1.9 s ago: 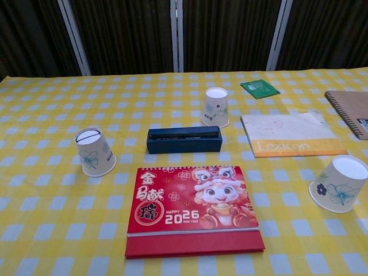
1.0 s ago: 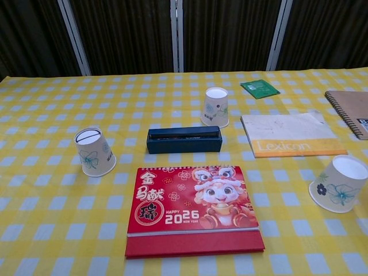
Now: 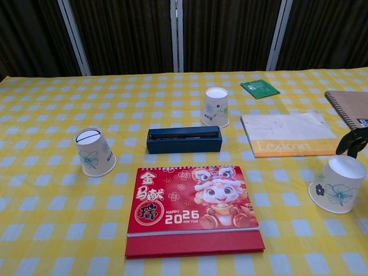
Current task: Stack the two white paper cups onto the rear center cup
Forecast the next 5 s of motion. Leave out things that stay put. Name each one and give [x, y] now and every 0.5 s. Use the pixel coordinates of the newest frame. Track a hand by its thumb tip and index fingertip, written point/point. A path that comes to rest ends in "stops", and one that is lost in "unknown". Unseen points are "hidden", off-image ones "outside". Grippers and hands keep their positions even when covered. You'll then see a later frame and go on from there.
white floral paper cup: [337, 185] [333, 183] [311, 132] [266, 77] [236, 74] [228, 79] [221, 80] [216, 102] stops
right robot hand: [367, 187]/[338, 154] [354, 183]/[329, 159] [331, 130]/[312, 106] [277, 72]/[268, 55] [245, 70]/[238, 52] [236, 74]/[229, 56] [229, 75]/[222, 57] [238, 74]/[222, 33] [282, 65]/[258, 5] outside outside

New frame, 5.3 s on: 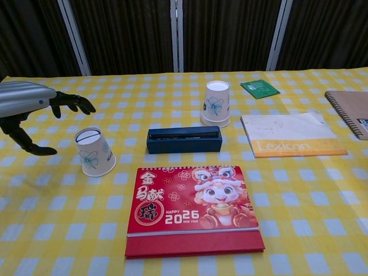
white floral paper cup with black line: [95, 152] [95, 152] [92, 150] [135, 83] [195, 47] [215, 64] [217, 74] [218, 87] [216, 101] stops
left robot hand: [56, 152]/[94, 111] [80, 151]/[105, 128] [79, 148]/[99, 128] [125, 79]/[140, 58] [191, 40]/[202, 20] [214, 57]/[227, 40] [217, 68]/[230, 52] [216, 68]/[236, 40] [180, 55]/[207, 9] [135, 44]/[152, 0] outside

